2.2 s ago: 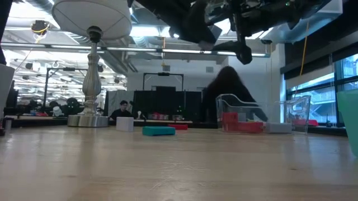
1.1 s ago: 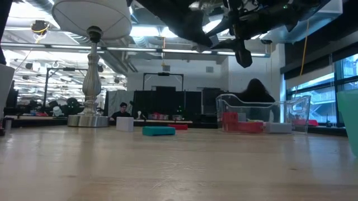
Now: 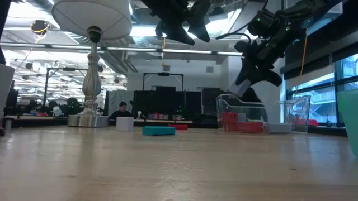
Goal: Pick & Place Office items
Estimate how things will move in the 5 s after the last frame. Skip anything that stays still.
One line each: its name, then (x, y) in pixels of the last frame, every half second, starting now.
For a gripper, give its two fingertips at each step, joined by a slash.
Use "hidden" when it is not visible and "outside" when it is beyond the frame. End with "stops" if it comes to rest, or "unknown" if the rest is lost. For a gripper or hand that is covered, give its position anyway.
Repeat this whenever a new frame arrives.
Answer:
small grey box: (239, 87) (254, 96) (260, 99) (261, 107) (264, 120) (265, 127) stops
teal box: (159, 131) (159, 131) (159, 131) (159, 131) (159, 131) (159, 131) (159, 131) (159, 131) (158, 126) (161, 127) (177, 109)
robot's left gripper: (193, 45)/(207, 41) (193, 45)/(207, 41) (193, 45)/(207, 41) (193, 46)/(207, 42) (193, 46)/(207, 42) (167, 80)/(181, 75) (150, 104)/(167, 98) (150, 113)/(168, 109) (151, 136)/(170, 135) (153, 135)/(168, 134) (167, 119)/(177, 115)
robot's right gripper: (236, 85)/(240, 88) (252, 95)/(257, 97) (256, 98)/(261, 99) (258, 98)/(264, 99) (253, 96)/(262, 98) (249, 75)/(260, 81) (248, 66)/(258, 76) stops

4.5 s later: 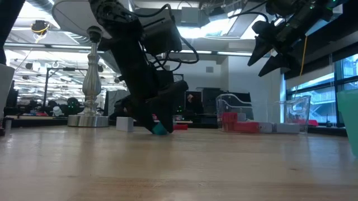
teal box: (160, 128) (176, 110) (155, 37) hidden hidden hidden hidden hidden hidden hidden hidden
small white box: (125, 124) (125, 124) (125, 124) (125, 124) (125, 124) (125, 124) (125, 124) (125, 124) (125, 124) (125, 124) (126, 115)
robot's left gripper: (153, 135)/(168, 134) (164, 123)/(175, 120) (118, 22)/outside outside outside outside outside (119, 50)/(127, 40) (136, 88)/(129, 89) (131, 124)/(119, 127) (123, 125)/(120, 126)
robot's right gripper: (248, 66)/(258, 75) (248, 66)/(258, 75) (248, 66)/(257, 75) (247, 65)/(256, 74) (244, 62)/(253, 71) (244, 63)/(253, 72) (243, 63)/(252, 72) (240, 60)/(249, 69) stops

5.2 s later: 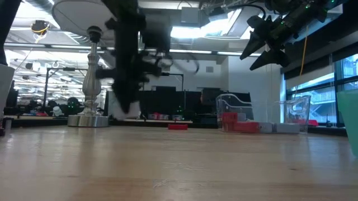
small white box: (126, 110) (112, 4) hidden hidden hidden hidden hidden hidden hidden hidden hidden
robot's left gripper: (126, 114)/(125, 114) (119, 12)/(119, 6) outside outside outside outside outside (17, 43)/(25, 36) (17, 50)/(29, 50) outside/(9, 64) outside
robot's right gripper: (240, 60)/(249, 69) (240, 60)/(249, 69) (238, 57)/(247, 66) (237, 56)/(246, 65) (237, 56)/(246, 65) (237, 56)/(246, 65) (237, 56)/(246, 65) (239, 58)/(249, 68) (245, 65)/(258, 74) stops

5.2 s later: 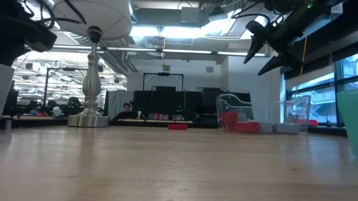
pink and black stapler: (2, 125) (5, 114) hidden hidden hidden hidden hidden hidden hidden hidden (292, 31)
robot's left gripper: outside outside (107, 44)/(117, 37) outside outside outside outside outside outside outside outside
robot's right gripper: (244, 64)/(257, 74) (244, 64)/(257, 74) (231, 40)/(239, 57) outside outside outside outside outside outside outside/(216, 1) outside/(266, 15)

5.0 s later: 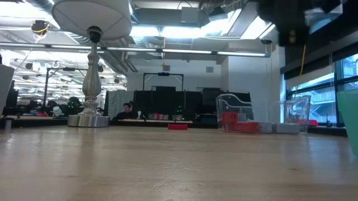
pink and black stapler: (292, 31) (344, 12) (348, 28) hidden hidden hidden hidden hidden hidden hidden hidden
robot's right gripper: outside/(266, 15) outside outside outside outside outside outside outside outside outside outside

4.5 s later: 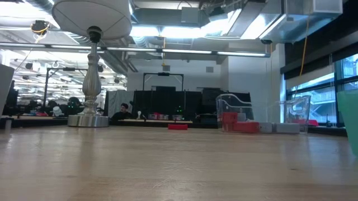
flat red box: (178, 127) (178, 127) (178, 127) (178, 127) (178, 127) (178, 127) (178, 127) (179, 127) (185, 108) hidden hidden
robot's left gripper: outside outside (195, 43)/(208, 34) (193, 100)/(200, 103) (182, 112)/(189, 110) (177, 113)/(179, 115) (174, 127)/(175, 129) (174, 127)/(176, 129) (178, 114)/(182, 114) (186, 57)/(189, 50) outside

